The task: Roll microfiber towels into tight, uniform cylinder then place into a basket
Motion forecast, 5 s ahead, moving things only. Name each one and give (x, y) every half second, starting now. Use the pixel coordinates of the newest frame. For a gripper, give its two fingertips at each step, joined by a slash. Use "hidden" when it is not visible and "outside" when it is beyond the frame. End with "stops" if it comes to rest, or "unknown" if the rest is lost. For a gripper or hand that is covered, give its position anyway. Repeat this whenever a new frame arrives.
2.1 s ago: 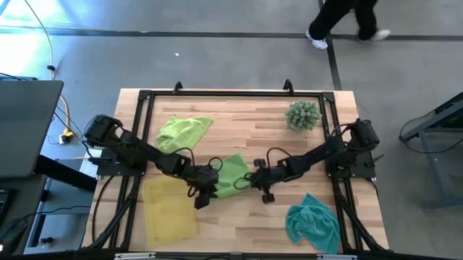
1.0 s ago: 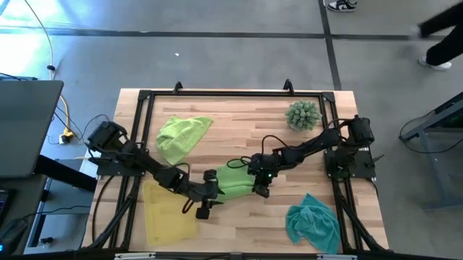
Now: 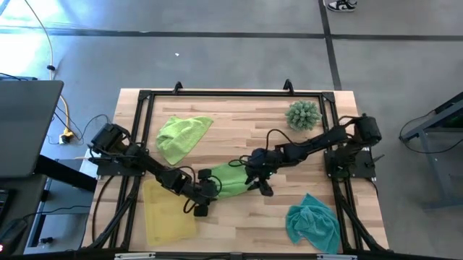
robot's left gripper: (216, 194)/(215, 200) (216, 193)/(215, 200) (216, 193)/(216, 199) (218, 193)/(217, 200) (218, 186)/(218, 193) (217, 185)/(217, 192) (218, 184)/(217, 193) (217, 182)/(217, 183) (215, 196)/(215, 196) (213, 191)/(213, 191) (210, 191)/(210, 191)
robot's right gripper: (247, 190)/(245, 185) (252, 197)/(248, 190) (247, 188)/(245, 181) (247, 182)/(247, 179) (250, 181)/(250, 181) (250, 191)/(250, 191) (250, 190)/(250, 189) (249, 189)/(249, 189) (249, 190)/(249, 189) (247, 189)/(246, 188) (250, 192)/(246, 185)

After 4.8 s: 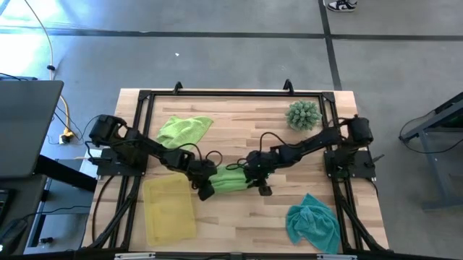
robot's left gripper: (211, 192)/(211, 192) (210, 190)/(210, 190) (211, 190)/(211, 190) (212, 190)/(212, 190) (212, 190)/(212, 191) (208, 188)/(208, 190) (205, 186)/(204, 192) (221, 181)/(220, 188) (215, 192)/(215, 199) stops
robot's right gripper: (247, 188)/(246, 184) (249, 197)/(245, 189) (246, 190)/(243, 183) (245, 185)/(241, 175) (246, 182)/(244, 175) (246, 180)/(246, 180) (249, 187)/(249, 187) (249, 186)/(249, 186) (248, 186)/(249, 186) (246, 184)/(246, 181) (247, 179)/(245, 173)

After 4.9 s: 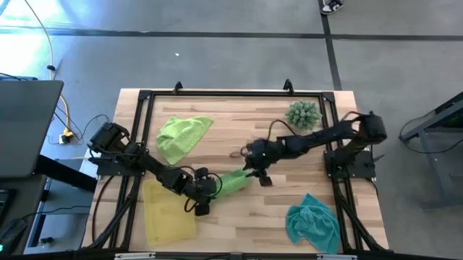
robot's left gripper: (213, 191)/(213, 198) (214, 190)/(214, 197) (214, 190)/(214, 197) (214, 190)/(214, 197) (215, 191)/(215, 197) (215, 191)/(215, 197) (218, 193)/(217, 199) (216, 187)/(216, 194) (218, 181)/(219, 187) (218, 180)/(218, 186) (214, 180)/(214, 184)
robot's right gripper: (245, 177)/(243, 171) (246, 185)/(245, 180) (247, 189)/(244, 179) (247, 194)/(244, 185) (246, 190)/(243, 181) (247, 183)/(244, 175) (248, 180)/(248, 180) stops

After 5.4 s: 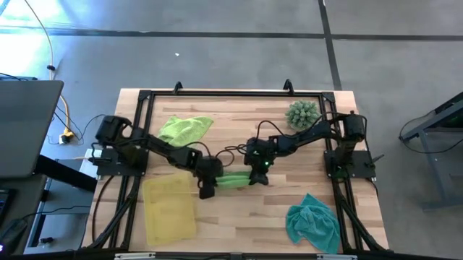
green microfiber towel: (231, 180) (230, 179) (229, 177) (229, 175) (230, 173) (230, 170) (232, 171) (233, 171) stops
robot's left gripper: (215, 186)/(215, 187) (213, 183)/(213, 183) (213, 180)/(213, 180) (214, 180)/(214, 180) (214, 180)/(214, 180) (216, 166)/(216, 169) (226, 167)/(225, 173) (233, 168)/(232, 174) (235, 166)/(235, 172) (236, 168)/(236, 173) (234, 170)/(235, 176)
robot's right gripper: (250, 185)/(250, 181) (249, 183)/(247, 177) (243, 190)/(241, 184) (242, 182)/(240, 174) (245, 178)/(243, 169) (249, 176)/(249, 170) stops

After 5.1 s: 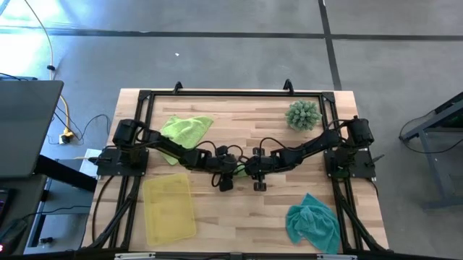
green microfiber towel: (236, 170) (236, 171) (237, 171) (237, 171) (237, 170) (237, 170) (239, 177) (224, 184) (206, 191) (180, 196) (171, 197)
robot's left gripper: (234, 170)/(235, 175) (234, 165)/(235, 176) (233, 164)/(233, 175) (233, 169)/(233, 173) (233, 168)/(233, 171) (233, 168)/(233, 171) (230, 176)/(230, 178) (229, 181)/(229, 184) (194, 192)/(195, 194) (171, 198)/(173, 200) (163, 201)/(165, 203)
robot's right gripper: (247, 174)/(247, 171) (247, 174)/(247, 171) (247, 174)/(247, 171) (247, 174)/(247, 171) (246, 175)/(246, 171) (246, 175)/(246, 171) (260, 177)/(261, 170) (266, 173)/(267, 165) (266, 178)/(268, 169) stops

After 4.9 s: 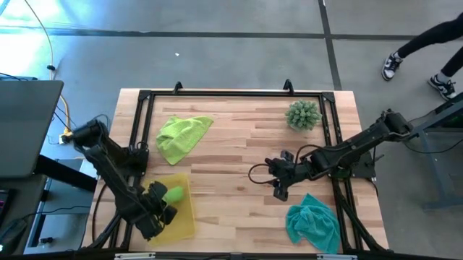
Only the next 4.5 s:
green microfiber towel: (170, 198) (174, 194) (187, 191) (199, 188) (202, 188) (203, 190) (205, 191) stops
yellow plastic basket: (169, 209) (169, 209) (178, 204) (186, 200) (188, 198) (189, 198) (191, 197) stops
robot's left gripper: (161, 202)/(163, 203) (170, 199)/(172, 200) (193, 196)/(195, 197) (199, 195)/(201, 196) (199, 193)/(201, 194) (199, 200)/(201, 200) (204, 200)/(206, 201) stops

